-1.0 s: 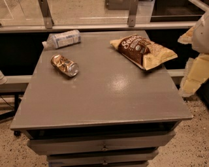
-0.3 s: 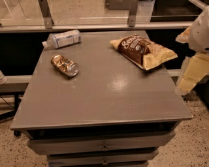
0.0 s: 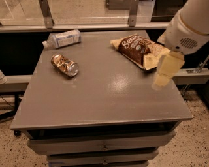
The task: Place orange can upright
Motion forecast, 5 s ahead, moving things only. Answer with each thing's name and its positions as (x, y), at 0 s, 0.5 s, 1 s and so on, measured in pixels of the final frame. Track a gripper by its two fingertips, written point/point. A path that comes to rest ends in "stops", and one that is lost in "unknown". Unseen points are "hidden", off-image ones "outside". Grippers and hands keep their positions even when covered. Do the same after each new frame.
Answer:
orange can: (65, 66) (65, 66) (65, 66) (65, 66) (65, 66) (65, 66) (65, 66) (65, 65) (68, 62) (68, 54) (69, 46)
robot gripper: (155, 87)/(159, 40) (123, 81)/(133, 41) (95, 75)/(108, 42) (76, 72)/(90, 43) (60, 71)/(75, 44) (52, 74)/(71, 49) (50, 76)/(68, 53) (53, 75)/(68, 55) (61, 70)/(69, 57) (61, 62)/(68, 49) (61, 53)/(67, 41)

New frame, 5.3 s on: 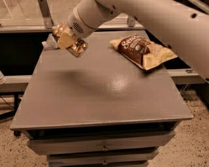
orange can: (70, 40) (67, 52) (72, 56) (93, 55) (103, 55) (100, 57) (95, 61) (96, 65) (96, 70) (97, 73) (98, 75)
robot gripper: (60, 48)/(66, 35) (56, 57)/(62, 45) (61, 58)/(66, 47) (84, 58)/(88, 47) (94, 58)/(98, 47) (92, 60)/(97, 49) (87, 64)/(92, 52) (88, 69)/(93, 56) (88, 73)/(93, 60) (88, 76)/(94, 63) (88, 79)/(95, 65)

